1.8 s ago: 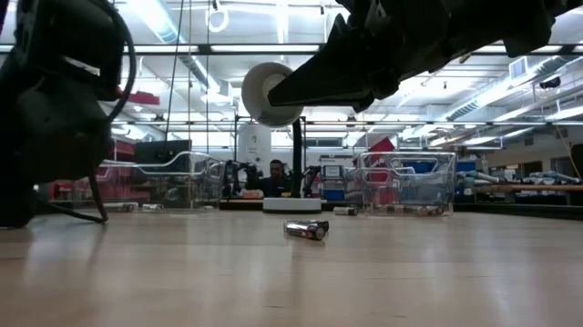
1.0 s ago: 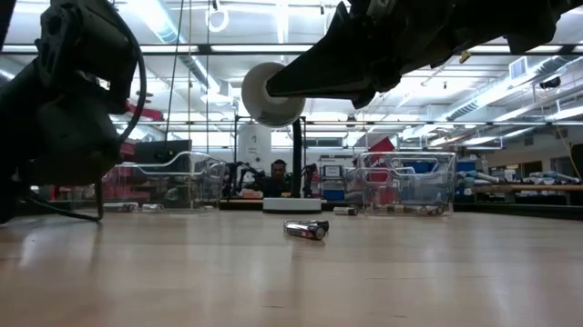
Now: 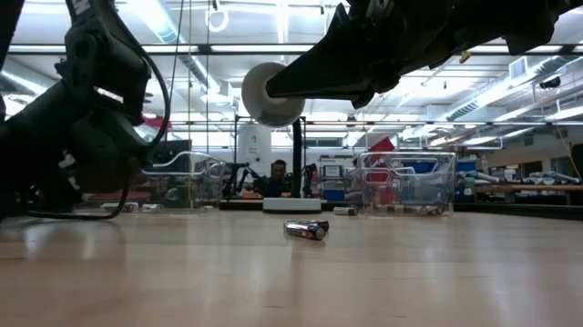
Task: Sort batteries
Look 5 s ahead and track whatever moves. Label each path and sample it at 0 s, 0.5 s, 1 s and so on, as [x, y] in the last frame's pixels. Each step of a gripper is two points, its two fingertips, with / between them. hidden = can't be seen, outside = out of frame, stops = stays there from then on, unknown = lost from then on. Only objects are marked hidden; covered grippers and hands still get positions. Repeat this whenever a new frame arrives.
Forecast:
black and copper battery: hidden hidden hidden hidden hidden hidden hidden [2, 217] [15, 218] [29, 218] [43, 219]
robot's left gripper: outside outside outside outside outside outside outside [49, 159]/[50, 159] [39, 174]/[40, 174] [41, 183]/[42, 183] [58, 201]/[75, 204]

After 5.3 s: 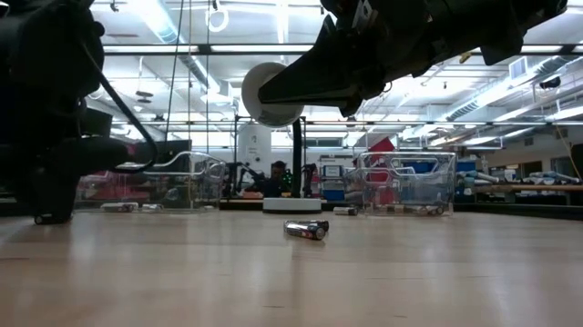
black and copper battery: [51, 219] [54, 219] [85, 190] [123, 152] hidden hidden hidden hidden hidden hidden hidden
robot's left gripper: [41, 215]/[62, 219] [57, 225]/[68, 227] [70, 216]/[72, 217] [155, 115]/[155, 115] outside outside outside outside outside outside [260, 27]/[263, 17]
robot's right gripper: [262, 97]/[262, 97] [262, 97]/[262, 97] [264, 89]/[264, 89] outside outside outside outside outside outside outside outside

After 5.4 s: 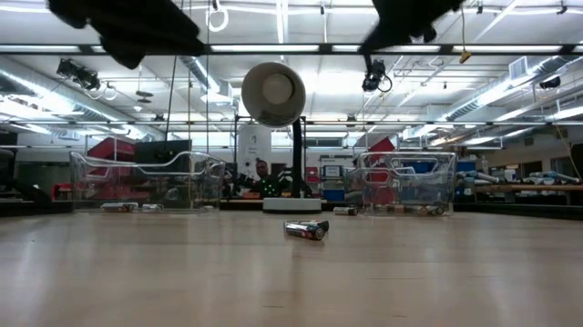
black and copper battery: [368, 63] [388, 126] [391, 145] [392, 156] [395, 209] stops
robot's left gripper: [204, 49]/[200, 36] [143, 47]/[129, 30] [129, 47]/[112, 30] [138, 46]/[123, 29] [138, 46]/[124, 29] outside outside outside outside outside outside
robot's right gripper: [357, 44]/[358, 44] [379, 119]/[380, 119] [382, 135]/[384, 136] [382, 135]/[384, 136] [382, 135]/[384, 136] [381, 134]/[384, 135] [380, 132]/[382, 133] [379, 131]/[381, 132] stops

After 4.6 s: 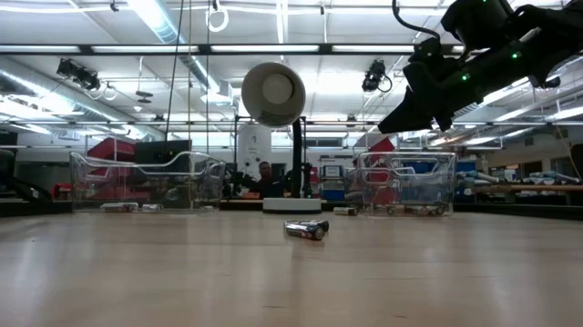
robot's right gripper: [378, 129]/[381, 130] [378, 127]/[380, 129] [375, 121]/[377, 122] [369, 125]/[372, 126] [368, 124]/[370, 125] [368, 123]/[370, 124] [367, 122]/[370, 123] stops

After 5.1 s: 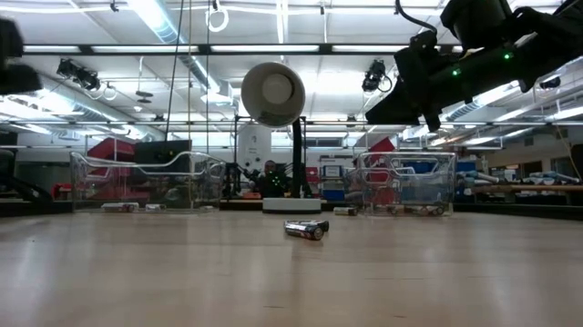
dark cylindrical battery: hidden hidden hidden hidden hidden hidden [46, 35] [162, 35] [235, 28] [278, 18] [287, 10]
robot's left gripper: outside outside outside outside outside outside [24, 65]/[23, 64] [178, 19]/[178, 19] [265, 33]/[265, 33] [287, 12]/[287, 12] outside
robot's right gripper: [366, 118]/[368, 120] [365, 117]/[367, 119] [365, 116]/[367, 119] [365, 116]/[367, 119] [365, 116]/[367, 119] [354, 62]/[356, 65] [347, 23]/[347, 27] outside outside outside outside

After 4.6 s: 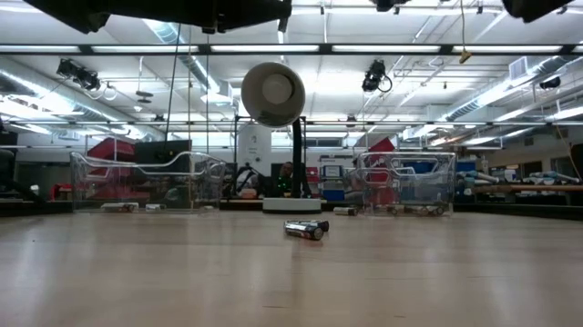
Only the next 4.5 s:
dark cylindrical battery: [284, 16] [287, 9] [289, 5] [290, 4] [290, 4] [289, 2] [288, 2] [278, 15] [249, 42] [226, 64]
robot's left gripper: [287, 12]/[287, 12] outside [291, 4]/[291, 4] [292, 6]/[293, 5] [288, 21]/[291, 21] [286, 28]/[290, 28] [290, 23]/[293, 23] [292, 21]/[294, 20] [265, 44]/[265, 44] [211, 79]/[211, 79]
robot's right gripper: outside outside outside outside outside outside outside outside outside [326, 13]/[332, 15]

